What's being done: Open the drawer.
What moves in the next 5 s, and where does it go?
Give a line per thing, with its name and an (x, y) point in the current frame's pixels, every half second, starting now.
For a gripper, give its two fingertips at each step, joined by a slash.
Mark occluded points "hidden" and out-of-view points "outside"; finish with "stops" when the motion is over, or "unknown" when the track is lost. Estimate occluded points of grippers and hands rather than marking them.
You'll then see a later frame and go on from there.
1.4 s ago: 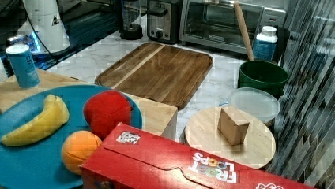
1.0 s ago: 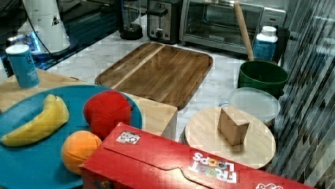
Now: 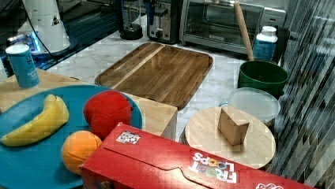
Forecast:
black robot gripper: (120, 30)/(151, 25) (117, 42)/(146, 35) (114, 55)/(140, 45) (114, 65)/(138, 54) (115, 75)/(137, 63) (117, 85)/(136, 71) (117, 90)/(135, 76) (112, 88)/(133, 74) (112, 89)/(134, 75) (116, 96)/(138, 85) (107, 98)/(131, 87)

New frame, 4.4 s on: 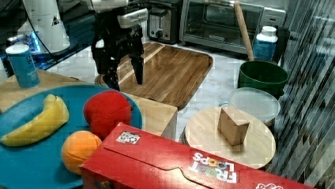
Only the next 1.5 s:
black robot gripper: (118, 96)/(140, 84) (109, 98)/(132, 86) (108, 99)/(133, 90) (116, 100)/(144, 94)

